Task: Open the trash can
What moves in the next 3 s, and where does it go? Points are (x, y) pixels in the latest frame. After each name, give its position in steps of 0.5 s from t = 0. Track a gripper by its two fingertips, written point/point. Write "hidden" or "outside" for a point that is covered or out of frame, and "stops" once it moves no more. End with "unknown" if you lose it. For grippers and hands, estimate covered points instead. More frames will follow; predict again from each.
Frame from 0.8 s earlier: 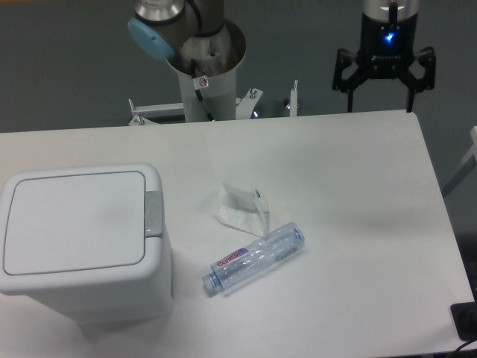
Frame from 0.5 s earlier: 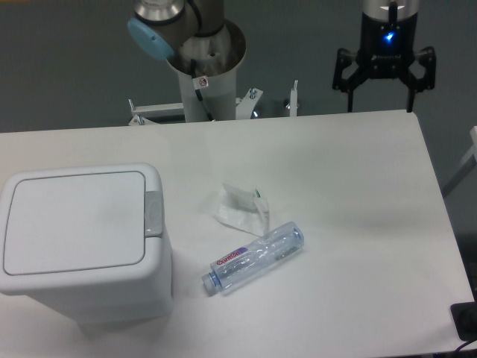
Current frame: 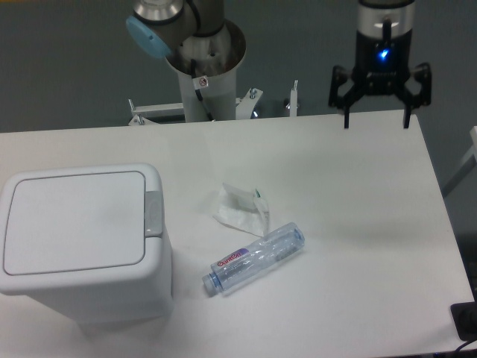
white trash can lid: (75, 222) (75, 222) (75, 222) (75, 222) (75, 222) (44, 212) (13, 201)
black two-finger gripper: (346, 128)/(406, 128) (305, 194)/(367, 186) (222, 214)/(282, 209) (178, 223)/(238, 220) (167, 223)/(226, 221) (161, 223)/(219, 222) (160, 224)/(218, 222)

